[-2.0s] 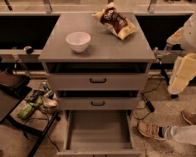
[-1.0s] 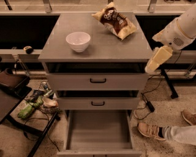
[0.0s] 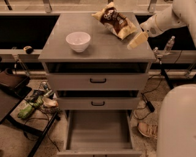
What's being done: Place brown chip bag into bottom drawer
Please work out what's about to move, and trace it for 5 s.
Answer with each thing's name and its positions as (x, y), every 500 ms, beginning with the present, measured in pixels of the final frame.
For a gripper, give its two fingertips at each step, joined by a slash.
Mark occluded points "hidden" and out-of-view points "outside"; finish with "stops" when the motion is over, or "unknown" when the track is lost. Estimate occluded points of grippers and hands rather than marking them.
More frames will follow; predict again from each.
brown chip bag: (115, 22) (115, 22) (115, 22) (114, 22) (113, 22) (111, 23) (108, 24) (107, 23) (107, 23) (127, 19) hidden
robot gripper: (129, 47)/(141, 25) (127, 38)/(142, 16) (125, 35)/(141, 13) (122, 34)/(137, 14) (115, 34)/(129, 17) (111, 33)/(121, 20) (113, 29)/(117, 24) (114, 28)/(116, 24) (115, 26)/(117, 23) (134, 17)/(137, 14) outside

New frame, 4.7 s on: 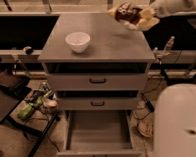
brown chip bag: (134, 17) hidden hidden (165, 13) (162, 68) (138, 98) (130, 109) (127, 113) (114, 131) (105, 133) (98, 132)
robot gripper: (141, 13)/(143, 11) outside outside (187, 5)/(191, 2) (178, 67)/(183, 61) (151, 98)/(155, 94) (141, 110)/(144, 107) (136, 115)/(139, 112) (119, 131)/(122, 128) (109, 133)/(111, 130) (101, 131)/(103, 129)

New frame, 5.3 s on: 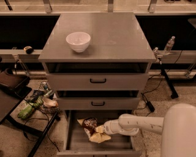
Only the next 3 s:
brown chip bag: (93, 130) (94, 129) (94, 131) (96, 132) (97, 134) stops
robot gripper: (96, 129)/(98, 127) (96, 129)/(98, 127) (94, 131)/(99, 125) (92, 133)/(100, 123) (90, 135)/(101, 120) (99, 144)/(113, 131) (113, 156)/(125, 148)

